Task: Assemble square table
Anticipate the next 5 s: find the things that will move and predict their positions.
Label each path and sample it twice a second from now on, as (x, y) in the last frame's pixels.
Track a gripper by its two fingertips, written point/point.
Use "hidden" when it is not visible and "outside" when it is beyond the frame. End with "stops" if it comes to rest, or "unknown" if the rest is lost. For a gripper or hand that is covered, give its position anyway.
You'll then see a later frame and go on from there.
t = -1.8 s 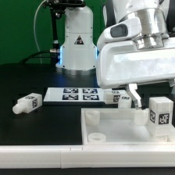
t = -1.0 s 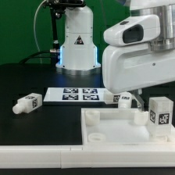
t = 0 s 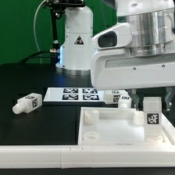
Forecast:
white table leg: (153, 118) (156, 119) (160, 119) (161, 119) (161, 119) (160, 119) (158, 120) (159, 120) (162, 121) stops
gripper: (144, 111)/(161, 110) (156, 109)/(169, 112) (152, 109)/outside (145, 112)/outside (151, 118)/outside (153, 116)/(170, 115) (152, 114)/(167, 117) (153, 113)/(163, 118) (149, 114)/(168, 120) (143, 115)/outside (150, 117)/outside

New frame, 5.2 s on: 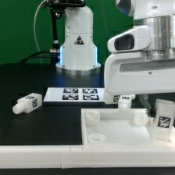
white table leg: (163, 121) (158, 121) (161, 122) stops
gripper: (154, 117)/outside (151, 117)/(165, 120) (155, 116)/(165, 121) (146, 115)/outside (140, 118)/outside (150, 118)/(173, 116) (150, 117)/(168, 118) (152, 113)/(161, 119) (144, 113)/(173, 121) (143, 115)/outside (147, 120)/outside

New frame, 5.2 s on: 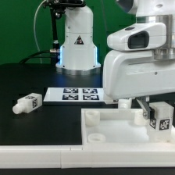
gripper: (150, 119)/outside (152, 115)/(169, 117) (152, 114)/(165, 119) (153, 110)/(159, 116) (156, 110)/(156, 117) (162, 93)/(165, 106) (165, 80)/(170, 93) (164, 73)/(172, 84) (157, 66)/outside (148, 71)/(173, 77) (144, 74)/outside

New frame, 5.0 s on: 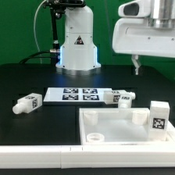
white table leg: (125, 102) (125, 102) (125, 102) (125, 102) (125, 102) (126, 102) (133, 91) (136, 85) (126, 87) (117, 87) (107, 88)
gripper: (144, 74)/outside (128, 87)/(156, 88) (122, 90)/(150, 90) (114, 94)/(140, 96) (113, 102)/(138, 104) (118, 104)/(131, 105) (130, 93)/(142, 93) (130, 86)/(141, 85) (121, 90)/(129, 87) (116, 91)/(119, 87) (113, 89)/(110, 85)

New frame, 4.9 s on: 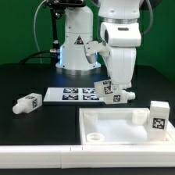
white table leg: (111, 87) (95, 91) (83, 94) (73, 99) (73, 101) (72, 102) stops
gripper: (114, 89)/(112, 85) (96, 93)/(89, 88) (86, 95)/(77, 91) (80, 100)/(71, 96) (81, 102)/(68, 95) (83, 97)/(67, 84) (85, 93)/(81, 80) (76, 93)/(85, 82) (69, 92)/(91, 87) (63, 93)/(90, 94) (60, 95)/(86, 98)

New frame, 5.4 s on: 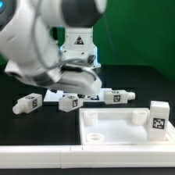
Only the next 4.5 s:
white table leg: (72, 103) (72, 103) (72, 103) (72, 100) (76, 92) (75, 102) (64, 104) stops
gripper: (56, 91)/(78, 96) (57, 93)/(79, 98) (59, 95)/(80, 100) (65, 96)/(74, 98) (70, 84)/(80, 85) (77, 76)/(87, 76) (76, 77)/(90, 77) (67, 78)/(91, 81) (65, 74)/(82, 85) (68, 76)/(82, 88)

